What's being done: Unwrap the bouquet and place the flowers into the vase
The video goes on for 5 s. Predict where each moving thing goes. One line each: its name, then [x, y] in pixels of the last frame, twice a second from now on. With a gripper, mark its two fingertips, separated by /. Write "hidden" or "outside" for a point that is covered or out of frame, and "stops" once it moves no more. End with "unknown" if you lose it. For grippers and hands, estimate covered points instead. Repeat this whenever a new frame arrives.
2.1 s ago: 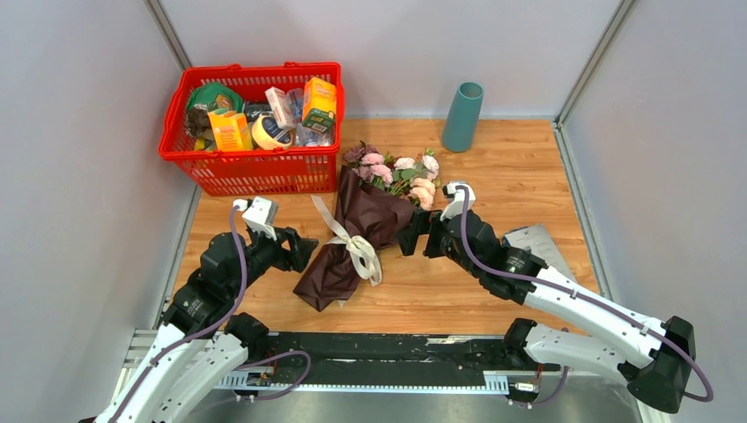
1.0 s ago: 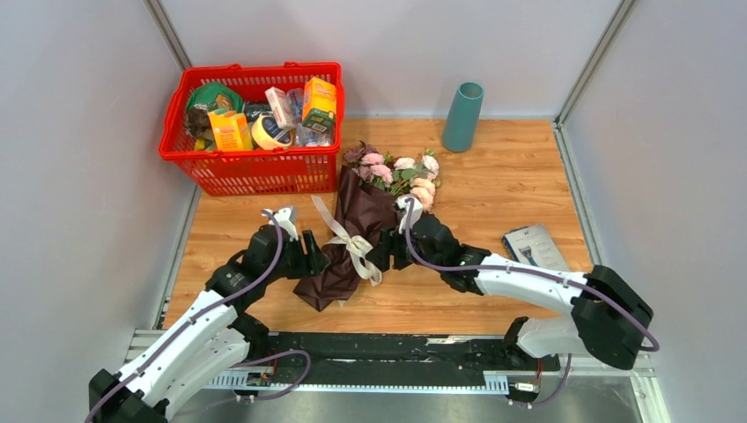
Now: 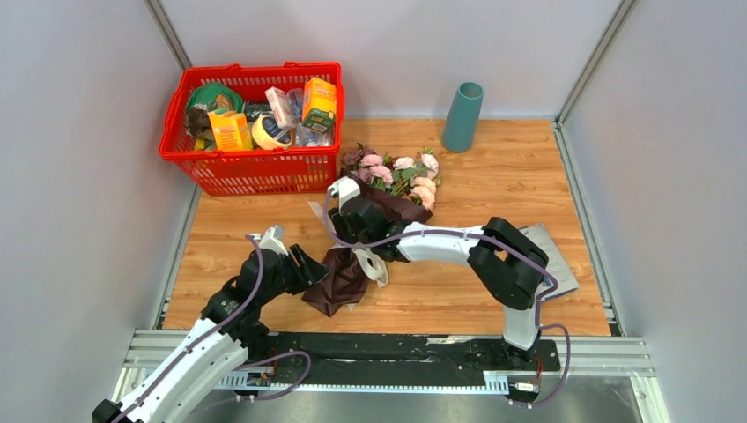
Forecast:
cream ribbon: [356, 249] [356, 250] [356, 250] [355, 248] [355, 245] [356, 240] [370, 227] [380, 226] [383, 244] [389, 256] [389, 256]
robot's left gripper: [318, 273]/[328, 268] [311, 274]/[323, 268] [311, 279]/[323, 273] [319, 278]/[323, 277] [318, 280]/[332, 275] [326, 280]/[326, 280] [325, 280]/[325, 280] [322, 280]/[322, 280] [316, 276]/[325, 272] [312, 257]/[324, 255] [319, 281]/[330, 278]
robot's right gripper: [337, 229]/[347, 223] [341, 232]/[345, 230] [343, 229]/[343, 229] [340, 225]/[340, 225] [336, 214]/[336, 214] [343, 196]/[343, 196] [394, 153]/[394, 153] [431, 147]/[431, 147] [429, 210]/[429, 210] [426, 216]/[444, 218] [370, 262]/[380, 259]

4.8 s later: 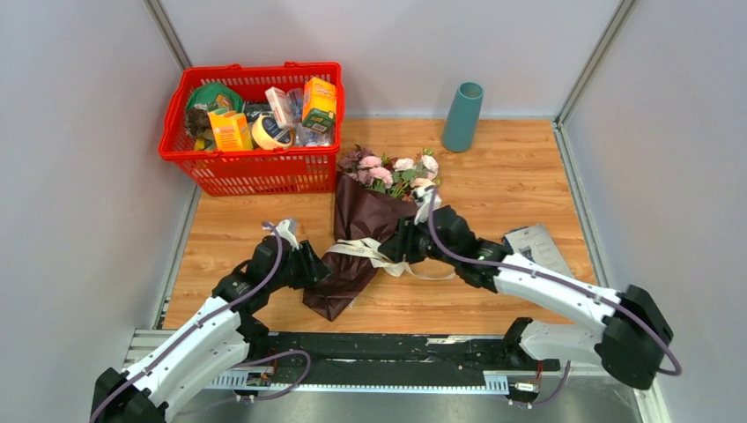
robot's left gripper: [319, 272]/[330, 269] [321, 278]/[330, 275] [320, 281]/[329, 278] [315, 280]/[327, 277] [314, 282]/[326, 278] [315, 280]/[327, 277] [315, 280]/[327, 276] stops
robot's right gripper: [379, 249]/[390, 246] [364, 268]/[374, 266] [380, 264]/[391, 261] [379, 270]/[392, 264] [380, 278]/[392, 271] [374, 283]/[388, 274] [369, 288]/[385, 277] [366, 296]/[380, 285] [382, 283]/[382, 282] [387, 241]/[387, 241] [383, 214]/[383, 214]

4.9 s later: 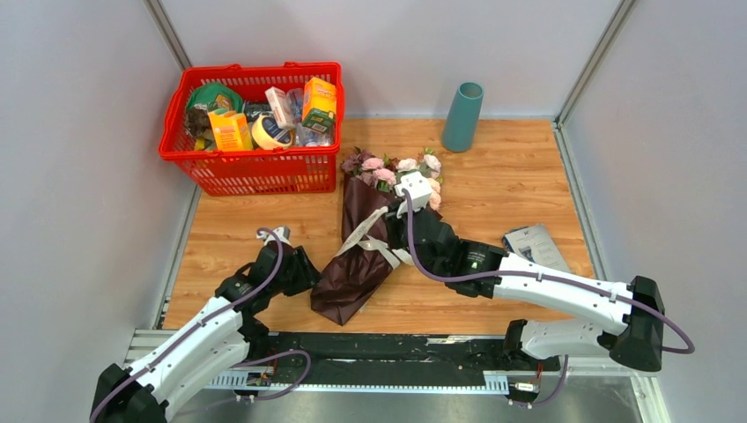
cream ribbon: [381, 244] [375, 244] [369, 254] [365, 256] [364, 255] [364, 255] [364, 247] [370, 238] [384, 236] [411, 231] [447, 228]
robot's left gripper: [309, 280]/[321, 275] [310, 238]/[324, 236] [317, 236]/[331, 236] [319, 268]/[332, 266] [320, 283]/[332, 280] [326, 283]/[334, 281] [332, 284]/[332, 284] [327, 286]/[327, 286] stops
robot's right gripper: [384, 215]/[384, 215] [365, 208]/[368, 207] [366, 240]/[384, 230] [367, 259]/[378, 248] [361, 271]/[371, 252] [371, 264]/[374, 259] [375, 243]/[375, 243] [418, 212]/[418, 212] [454, 208]/[468, 212] [511, 187]/[526, 198] [547, 175]/[547, 175]

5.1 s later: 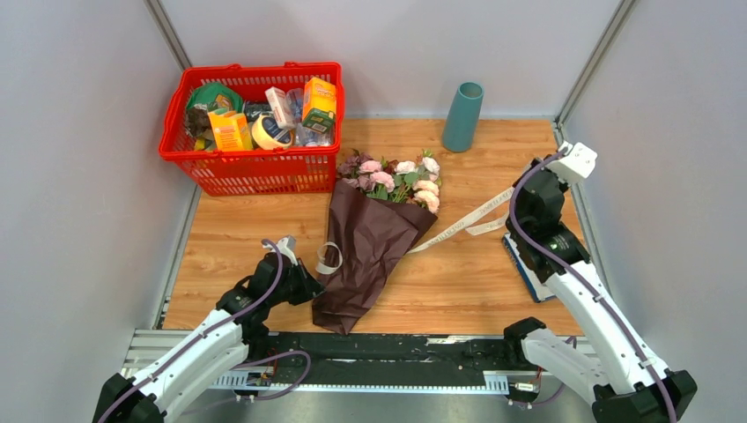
cream ribbon: [455, 228] [485, 180] [507, 138] [496, 146] [460, 196] [450, 213] [454, 213] [439, 210] [374, 189] [316, 175] [272, 159]
robot's left gripper: [323, 288]/[323, 288] [323, 287]/[323, 287] [325, 283]/[329, 282] [316, 249]/[330, 248] [385, 208]/[394, 219] [441, 236]/[446, 255] [462, 233]/[465, 239] [461, 196]/[461, 196] [376, 120]/[376, 120] [283, 55]/[283, 55] [217, 1]/[217, 1]
robot's right gripper: [543, 166]/[543, 166] [567, 81]/[567, 81] [609, 6]/[609, 6] [576, 18]/[576, 18] [475, 123]/[475, 123] [468, 142]/[468, 142] [476, 147]/[476, 147] [487, 173]/[501, 172] [468, 189]/[493, 190] [459, 191]/[485, 193] [453, 191]/[480, 194]

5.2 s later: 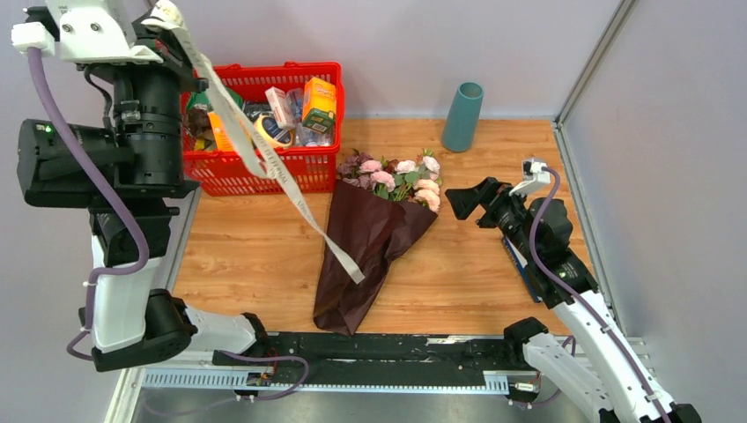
cream ribbon: [256, 153] [259, 187] [283, 219] [280, 259] [263, 271] [248, 264] [236, 257] [236, 257] [241, 252] [238, 242] [220, 242]
robot's left gripper: [174, 1]/[174, 1] [163, 10]/[163, 10] [169, 60]/[169, 60] [188, 161]/[188, 161] [159, 208]/[182, 192] [212, 217]/[228, 196] [285, 291]/[295, 270] [301, 296]/[309, 278] [300, 270]/[300, 270] [260, 210]/[260, 210] [207, 203]/[207, 203]
robot's right gripper: [447, 191]/[474, 194] [445, 193]/[471, 195] [443, 196]/[469, 196] [440, 196]/[466, 197] [439, 200]/[464, 200] stops

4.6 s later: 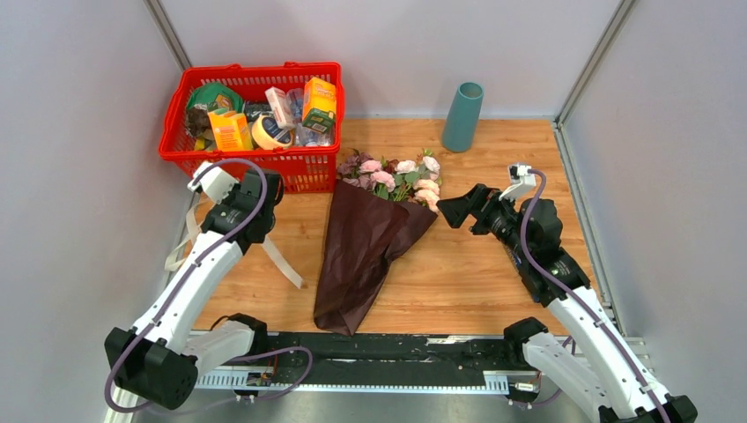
dark brown wrapping paper: [365, 249] [365, 249] [365, 249] [365, 249] [365, 249] [365, 249] [369, 248] [377, 246] [384, 244] stops
bunch of pink flowers: [390, 183] [390, 183] [390, 183] [390, 183] [390, 183] [390, 183] [399, 184] [415, 186] [431, 188] stops
robot's left gripper: [241, 203]/[241, 203] [202, 215]/[208, 207] [221, 213]/[243, 201] [296, 212]/[319, 214] [343, 252]/[363, 263] [355, 257]/[376, 273] [364, 257]/[383, 274] [360, 249]/[360, 249] [330, 239]/[330, 239] [303, 244]/[315, 244] [309, 231]/[326, 230]
robot's right gripper: [438, 202]/[464, 204] [438, 204]/[463, 205] [430, 216]/[453, 222] [424, 230]/[441, 240] [395, 240]/[411, 248] [397, 240]/[404, 245] [407, 238]/[407, 238] [435, 241]/[435, 241] [452, 246]/[452, 246] [448, 228]/[455, 234] [433, 204]/[450, 212]

